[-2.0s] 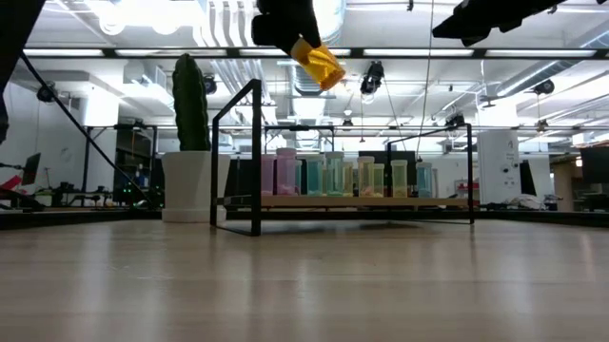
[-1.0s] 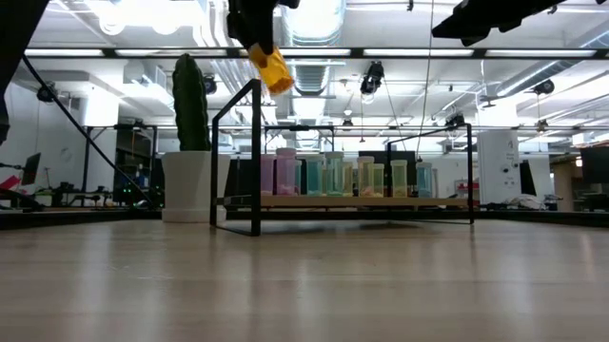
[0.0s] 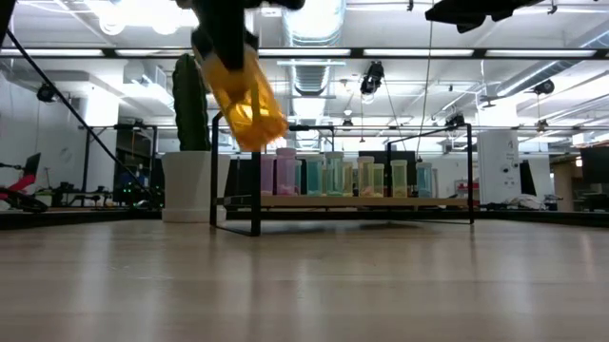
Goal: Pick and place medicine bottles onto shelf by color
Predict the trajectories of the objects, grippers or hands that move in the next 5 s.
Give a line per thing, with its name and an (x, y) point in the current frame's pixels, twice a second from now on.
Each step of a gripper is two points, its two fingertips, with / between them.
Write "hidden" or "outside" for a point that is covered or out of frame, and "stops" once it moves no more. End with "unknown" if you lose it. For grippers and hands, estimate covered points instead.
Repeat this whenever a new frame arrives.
orange pill bottle with white cap: (243, 97) (130, 177) (142, 188) (153, 199) (160, 205) stops
robot's left gripper: (234, 88)/(229, 58) (132, 160)/(125, 152) (146, 171)/(145, 164) (150, 182)/(149, 176) (161, 180)/(160, 168) (194, 81)/(175, 60) outside outside outside outside outside
robot's right gripper: (432, 11)/(425, 17) (435, 19)/(428, 26) (435, 22)/(427, 28) (435, 22)/(428, 29) (435, 21)/(427, 28) (426, 22)/(419, 29) (364, 6)/(357, 15) (301, 21)/(297, 30) (263, 51)/(259, 61) (199, 66)/(198, 79) (197, 126)/(197, 129)

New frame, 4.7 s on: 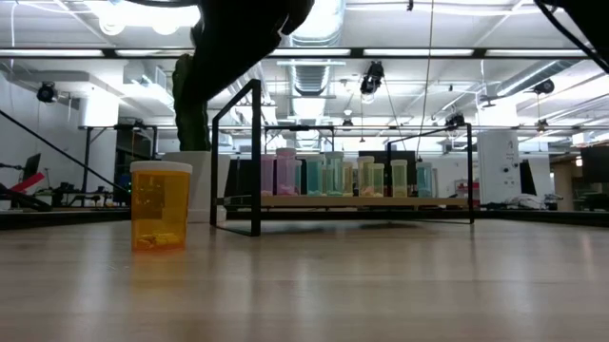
orange pill bottle with white cap: (160, 205) (166, 209) (173, 213) (177, 218) (178, 219) (178, 219) (178, 219) (181, 216) (195, 200) (204, 191) hidden
robot's left gripper: outside outside outside outside outside (148, 47)/outside (133, 161)/(62, 172) (189, 184)/(141, 204) (192, 211)/(162, 226) (233, 112)/(222, 112) outside
robot's right gripper: (195, 100)/(193, 107) (171, 118)/(177, 123) (165, 164)/(178, 165) (178, 148)/(185, 149) (282, 86)/(272, 98) (357, 34)/(336, 53) (380, 18)/(358, 42) (383, 33)/(362, 56) (382, 33)/(361, 55) (337, 19)/(327, 35) outside

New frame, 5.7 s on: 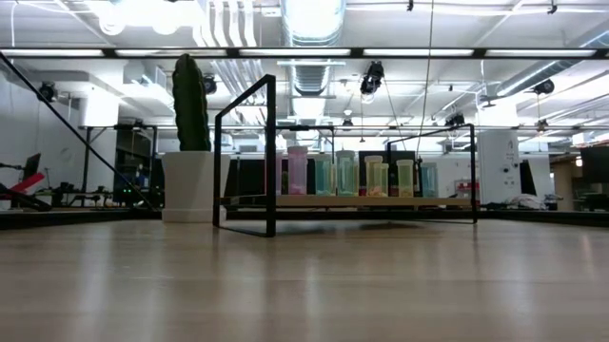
orange pill bottle with white cap: hidden hidden hidden hidden hidden hidden (367, 119) (390, 149) (378, 154) (374, 166) (376, 177)
robot's right gripper: outside outside outside outside outside (305, 24)/(309, 32) (367, 132)/(376, 132) (380, 146)/(392, 145) (361, 146)/(375, 146) (363, 161)/(376, 160) (365, 173)/(379, 171)

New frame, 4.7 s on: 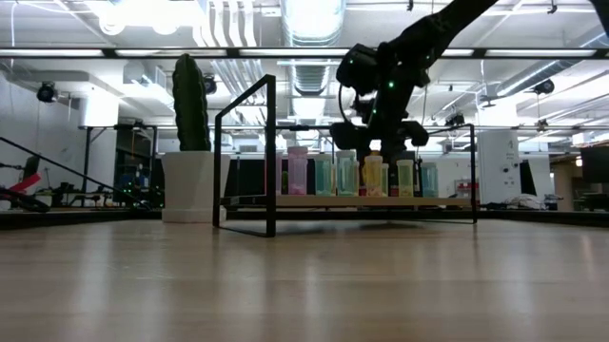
orange pill bottle with white cap: (375, 172) (377, 180) (377, 181) (377, 181) (377, 181) (377, 181) (378, 181) (383, 181) (392, 181) (401, 181) (401, 181)
robot's right gripper: (362, 167)/(376, 166) (367, 174)/(382, 172) (367, 175)/(385, 173) (365, 175)/(383, 172) (362, 167)/(385, 165) (367, 133)/(369, 134) (368, 150)/(368, 150) (373, 166)/(373, 166) (390, 166)/(390, 166) (400, 165)/(400, 165) (394, 154)/(394, 154)

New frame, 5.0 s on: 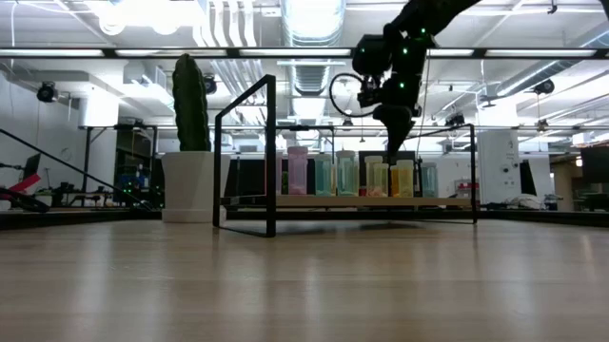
robot's right gripper: (394, 154)/(394, 154) (360, 99)/(360, 99) (337, 62)/(337, 62) (346, 85)/(346, 85) (346, 84)/(346, 84) (346, 85)/(346, 85) (415, 27)/(415, 27) outside outside outside outside

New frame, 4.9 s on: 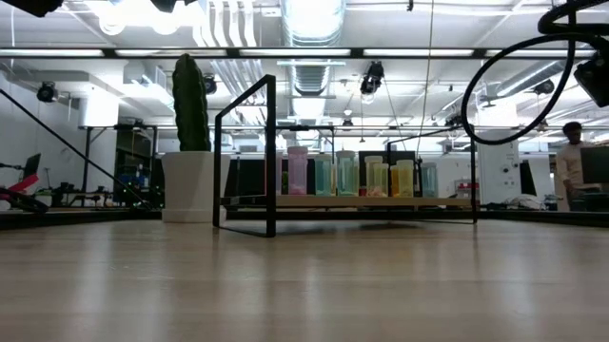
clear bottle with red pills: hidden hidden (370, 83) (309, 86) (337, 98) (362, 108) (398, 130) (402, 159) (403, 177) stops
robot's right gripper: outside (604, 70)/(600, 85) (371, 83)/(369, 89) (303, 80)/(302, 80) (320, 121)/(317, 120) (364, 102)/(366, 104) (406, 117)/(407, 119) (405, 149)/(407, 150) (404, 167)/(405, 167) (406, 171)/(407, 171) (406, 161)/(408, 161)

